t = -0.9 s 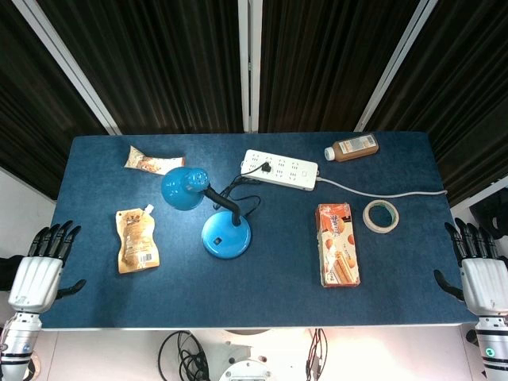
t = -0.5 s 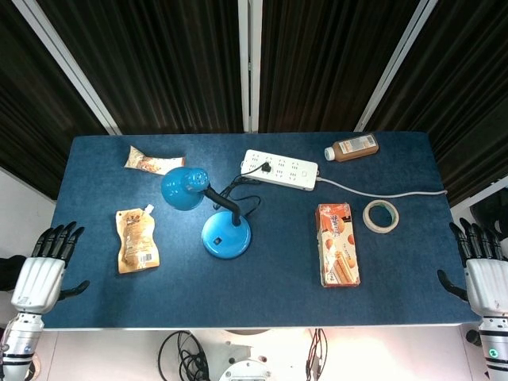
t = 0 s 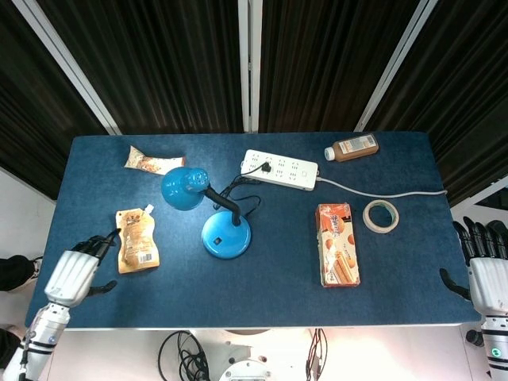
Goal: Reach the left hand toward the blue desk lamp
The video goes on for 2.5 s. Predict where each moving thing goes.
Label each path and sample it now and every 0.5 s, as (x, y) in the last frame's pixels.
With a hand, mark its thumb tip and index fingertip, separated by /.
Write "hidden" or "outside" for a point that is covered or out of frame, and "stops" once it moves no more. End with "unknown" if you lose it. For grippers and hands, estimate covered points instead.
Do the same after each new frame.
left robot hand: (116, 282)/(120, 229) (180, 284)/(204, 238) (197, 279)/(223, 237) stops
right robot hand: (441, 269)/(454, 222) (446, 270)/(460, 223) (453, 270)/(470, 223) (455, 271)/(471, 223) stops

